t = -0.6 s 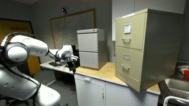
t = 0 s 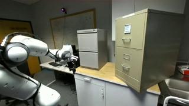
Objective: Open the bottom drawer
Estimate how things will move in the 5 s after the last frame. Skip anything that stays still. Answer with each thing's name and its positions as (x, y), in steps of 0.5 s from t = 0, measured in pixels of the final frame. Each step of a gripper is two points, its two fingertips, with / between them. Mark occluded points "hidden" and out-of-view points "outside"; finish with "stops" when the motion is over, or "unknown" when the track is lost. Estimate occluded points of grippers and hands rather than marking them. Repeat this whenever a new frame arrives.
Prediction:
gripper: (74, 73)/(71, 71) (75, 74)/(71, 71) (79, 72)/(76, 69) (91, 69)/(88, 65) (102, 67)/(99, 61) (109, 66)/(106, 60) (113, 67)/(110, 60) (112, 69)/(109, 62) (113, 71)/(111, 63) (119, 69)/(117, 61) (121, 73)/(120, 66)

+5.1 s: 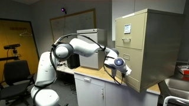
beige metal file drawer: (128, 63) (128, 63) (128, 63) (128, 63) (128, 63) (128, 63) (128, 63) (127, 63) (126, 64) (123, 66) (120, 68)
gripper: (124, 75)/(123, 67) (130, 77)/(129, 68) (130, 72)/(130, 64) (129, 70)/(129, 62) (126, 70)/(125, 62) (125, 74)/(124, 67) (125, 70)/(125, 67) (124, 68)/(124, 67) (120, 69)/(120, 69) (114, 71)/(114, 71) (107, 73)/(107, 73)

